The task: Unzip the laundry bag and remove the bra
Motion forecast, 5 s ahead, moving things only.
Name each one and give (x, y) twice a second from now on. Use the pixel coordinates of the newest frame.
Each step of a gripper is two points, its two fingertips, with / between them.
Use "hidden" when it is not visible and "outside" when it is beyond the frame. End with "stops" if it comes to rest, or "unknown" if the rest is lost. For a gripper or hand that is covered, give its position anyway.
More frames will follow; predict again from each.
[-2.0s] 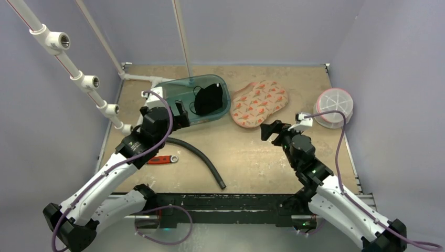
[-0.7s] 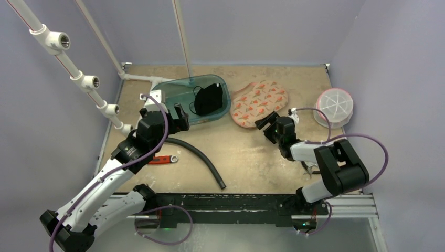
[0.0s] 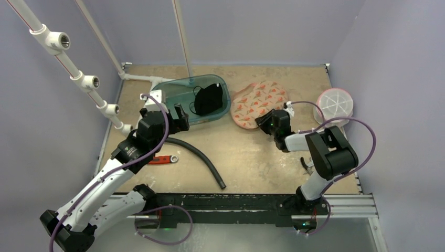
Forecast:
peach patterned laundry bag: (259, 104) (259, 115) (264, 127) (265, 129) (265, 129) (263, 127) (262, 125) (262, 125) (262, 125) (243, 112) (222, 97)
robot's left gripper: (165, 117)/(187, 115) (166, 117)/(188, 115) (171, 119)/(193, 119) (174, 119)/(195, 119) (176, 120)/(197, 120) (189, 136)/(206, 137) (218, 152)/(232, 155) (233, 155)/(246, 151) (248, 149)/(257, 145) (244, 133)/(245, 133) (221, 108)/(222, 108)
robot's right gripper: (256, 118)/(259, 121) (266, 119)/(268, 120) (264, 131)/(280, 136) (267, 142)/(276, 152) (267, 138)/(277, 149) (264, 135)/(270, 142) (262, 141)/(270, 149) (267, 129)/(278, 138) (271, 132)/(284, 139) (275, 126)/(290, 132) (267, 123)/(282, 125)

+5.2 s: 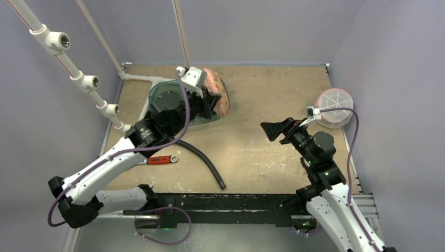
peach patterned laundry bag: (216, 93) (232, 112) (255, 138) (265, 154) (264, 154) (265, 153) (251, 147) (245, 145) (243, 144) (243, 143) (242, 140)
robot's left gripper: (219, 95)/(220, 95) (220, 99)/(221, 100) (257, 139)/(257, 140) (224, 119)/(237, 125) (234, 174)/(250, 174) (245, 162)/(257, 156) (232, 144)/(233, 143) (224, 140)/(230, 136) (218, 159)/(228, 155) (225, 160)/(234, 157) (221, 157)/(230, 154)
robot's right gripper: (262, 123)/(275, 122) (257, 127)/(257, 125) (285, 116)/(297, 110) (278, 123)/(293, 121) (270, 131)/(285, 131) (269, 131)/(284, 132) (267, 134)/(281, 135) (262, 140)/(275, 142) (260, 149)/(271, 154) (259, 149)/(266, 152) (252, 132)/(264, 136)

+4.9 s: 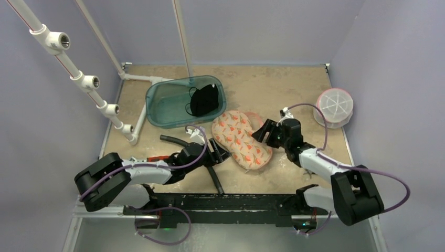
peach patterned laundry bag: (242, 140) (243, 140) (245, 139) (245, 139) (245, 139) (245, 139) (245, 139) (244, 138) (243, 136) (243, 126) (242, 127)
robot's left gripper: (221, 157)/(230, 154) (230, 154)/(242, 156) (232, 159)/(244, 164) (231, 163)/(243, 159) (238, 160)/(245, 154) (224, 143)/(240, 145) (209, 143)/(225, 148) (207, 136)/(224, 144) (207, 123)/(223, 138) (219, 130)/(226, 151) (230, 139)/(231, 155)
robot's right gripper: (252, 134)/(263, 138) (262, 129)/(276, 131) (261, 147)/(271, 149) (262, 149)/(272, 152) (263, 150)/(273, 153) (266, 150)/(277, 157) (264, 153)/(272, 162) (262, 152)/(265, 155) (262, 147)/(262, 147) (262, 133)/(262, 133) (261, 134)/(261, 134)

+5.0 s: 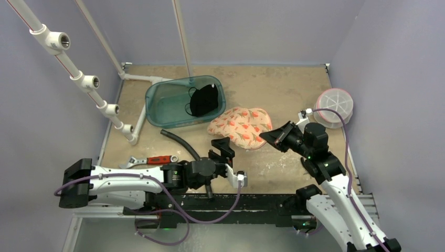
peach patterned laundry bag: (242, 127) (241, 131) (240, 135) (239, 137) (238, 137) (236, 137) (233, 137) (228, 135) stops
robot's left gripper: (231, 138)/(231, 155) (235, 135)/(235, 141) (237, 139)/(237, 140) (241, 142)/(241, 143) (236, 144)/(237, 145) (238, 140)/(239, 141) (236, 141)/(236, 141) (230, 137)/(231, 138) stops
robot's right gripper: (261, 134)/(261, 134) (261, 135)/(261, 135) (259, 129)/(265, 136) (269, 125)/(282, 126) (263, 129)/(272, 124) (255, 140)/(262, 135) (249, 140)/(257, 135) (239, 140)/(248, 135) (240, 133)/(250, 130) (245, 132)/(255, 129) (235, 135)/(243, 132)

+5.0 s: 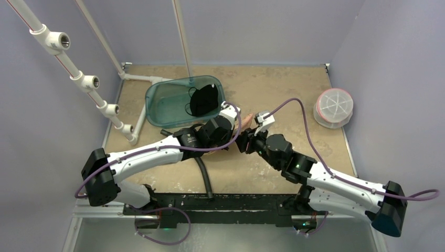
robot's right gripper: (234, 135)/(241, 132) (235, 131)/(240, 129) (234, 131)/(237, 131) (233, 132)/(234, 132) (233, 131)/(234, 131) (235, 133)/(235, 133) (239, 133)/(239, 133) (245, 132)/(245, 132) (242, 129)/(253, 123) (241, 133)/(252, 129) (238, 133)/(251, 129)

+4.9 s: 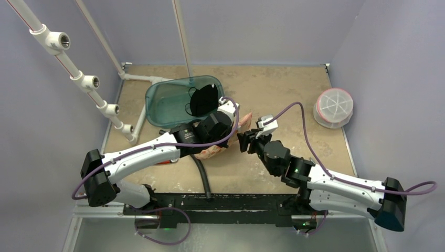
robot's right gripper: (238, 133)/(251, 129) (243, 131)/(256, 128) (240, 133)/(252, 128) (238, 133)/(247, 130) (242, 130)/(251, 128) (237, 133)/(246, 130) (240, 130)/(243, 129) (244, 128)/(244, 128) (244, 126)/(249, 125) (234, 132)/(237, 131) (234, 132)/(237, 131)

